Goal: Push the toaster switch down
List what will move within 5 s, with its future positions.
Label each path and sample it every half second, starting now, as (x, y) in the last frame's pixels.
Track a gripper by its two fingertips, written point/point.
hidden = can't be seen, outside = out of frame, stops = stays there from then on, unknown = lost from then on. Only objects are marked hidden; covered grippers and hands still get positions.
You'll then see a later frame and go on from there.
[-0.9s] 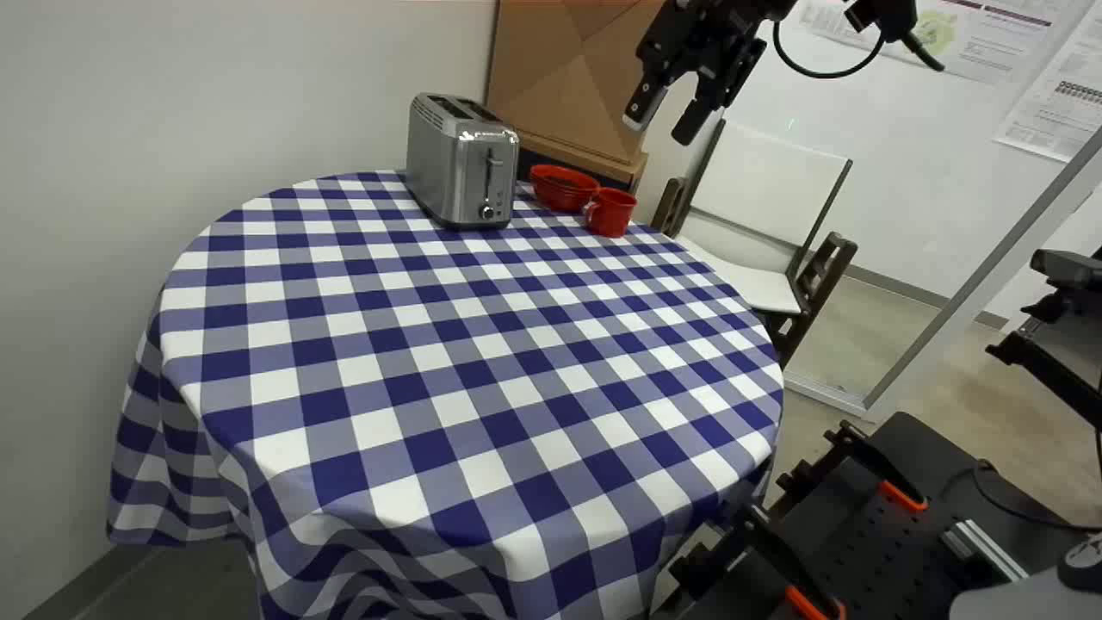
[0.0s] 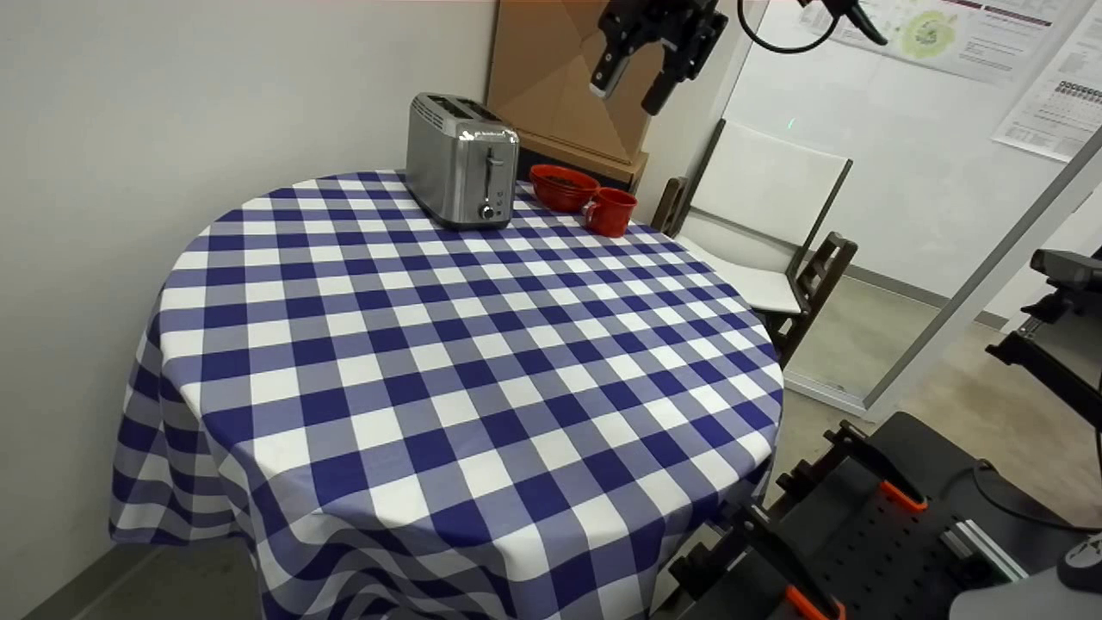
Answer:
black toaster lever: (494, 160) (494, 160) (494, 160) (494, 160) (494, 160) (494, 162) (493, 172) (492, 180) (491, 186) stops
gripper: (645, 111)/(599, 97) (600, 77)/(554, 68) (568, 68)/(523, 65) (529, 94)/(494, 93) (499, 112)/(490, 113) (493, 138)/(492, 138) (493, 162)/(493, 162) (493, 197)/(493, 197) (492, 197)/(492, 197) (481, 183)/(481, 183) (481, 120)/(471, 120)

